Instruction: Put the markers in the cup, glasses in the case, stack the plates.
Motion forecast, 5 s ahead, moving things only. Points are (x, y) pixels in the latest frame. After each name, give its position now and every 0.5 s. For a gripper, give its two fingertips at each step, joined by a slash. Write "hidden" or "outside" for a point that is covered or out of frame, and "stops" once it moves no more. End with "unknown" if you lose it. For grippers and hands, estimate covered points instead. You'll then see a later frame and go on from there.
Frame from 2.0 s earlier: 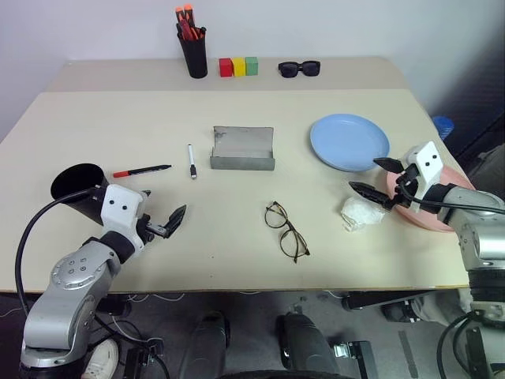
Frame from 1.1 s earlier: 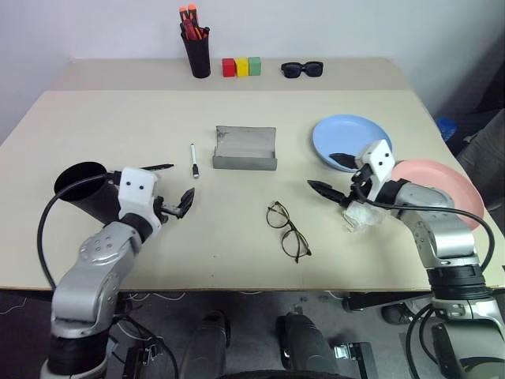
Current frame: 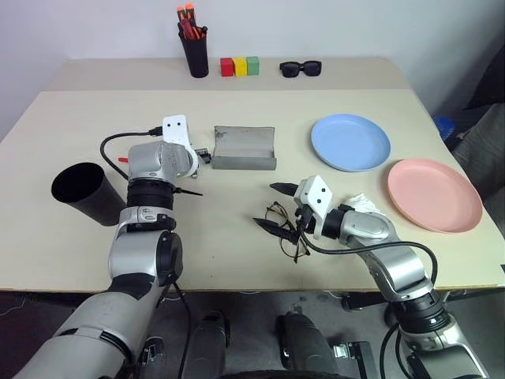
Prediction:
white marker with black cap: hidden hidden (69, 68) (38, 130) hidden (89, 196) (84, 198) (84, 198) (84, 198) hidden hidden
black marker with red cap: (145, 162) (147, 160) (147, 160) (147, 160) (147, 160) (147, 160) hidden hidden hidden hidden (24, 124)
left gripper: (178, 158)/(202, 161) (189, 161)/(194, 162) (78, 84)/(83, 82) (47, 141)/(52, 137) (35, 163)/(73, 141) (99, 99)/(146, 85) (127, 135)/(155, 125) (141, 151)/(154, 145) (139, 148)/(143, 146) (79, 140)/(85, 136) (32, 138)/(40, 133)
right gripper: (269, 186)/(252, 218) (267, 184)/(251, 217) (248, 175)/(230, 209) (236, 159)/(219, 196) (236, 159)/(219, 195) (240, 158)/(221, 193) (244, 162)/(224, 194) (245, 166)/(225, 197) (245, 167)/(225, 198) (241, 165)/(223, 197) (238, 163)/(221, 197)

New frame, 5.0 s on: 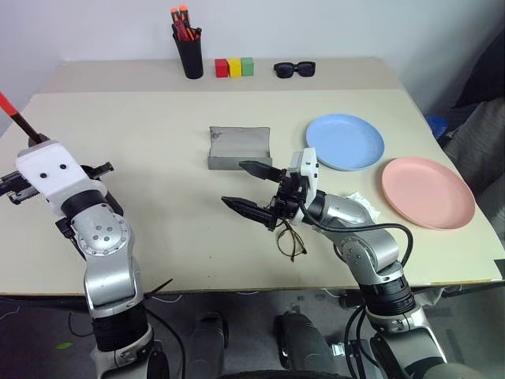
black marker with red cap: (24, 124) (47, 147) (69, 170) (88, 188) stops
gray glasses case: (243, 148) (242, 148) (241, 148) (238, 148) (233, 148) (221, 163) (218, 181) (216, 189) stops
tortoiseshell eyeglasses: (286, 231) (286, 231) (286, 231) (286, 231) (286, 231) (286, 231) (286, 231) (284, 231) (282, 229) (255, 177) (219, 184)
left gripper: (32, 138)/(40, 133) (100, 138)/(112, 139) (168, 139)/(185, 144) (223, 144)/(244, 156) (231, 163)/(234, 167) (226, 170)/(230, 179) (223, 182)/(226, 197) (219, 191)/(223, 211) (209, 218)/(217, 238) (187, 230)/(201, 243) (180, 228)/(196, 241)
right gripper: (238, 163)/(221, 197) (257, 162)/(239, 195) (275, 160)/(256, 192) (299, 159)/(280, 190) (320, 176)/(301, 209) (311, 190)/(293, 218) (298, 207)/(281, 230) (289, 215)/(275, 230) (282, 221)/(278, 226) (255, 173)/(252, 177) (218, 178)/(216, 183)

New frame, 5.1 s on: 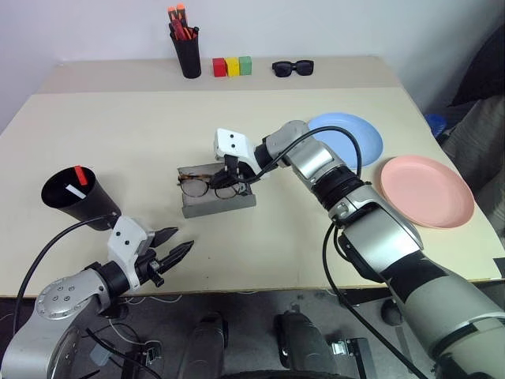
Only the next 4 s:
gray glasses case: (216, 189) (216, 189) (217, 192) (219, 195) stops
tortoiseshell eyeglasses: (211, 186) (222, 194) hidden hidden hidden hidden hidden hidden hidden
blue plate: (348, 142) (348, 142) (347, 142) (346, 142) (344, 141) (392, 157) (431, 173) (433, 187) (433, 187)
left gripper: (178, 228)/(195, 241) (181, 189)/(189, 193) (193, 177)/(197, 180) (206, 192)/(209, 196) (217, 197)/(220, 201) (266, 212)/(268, 216) (303, 224)/(304, 228) (290, 223)/(291, 227) (277, 225)/(279, 228)
right gripper: (211, 179)/(208, 184) (223, 134)/(222, 161) (267, 130)/(261, 155) (304, 143)/(294, 164) (331, 156)/(320, 174) (375, 174)/(369, 186) (403, 189)/(399, 199) (369, 189)/(354, 217) (367, 203)/(365, 208)

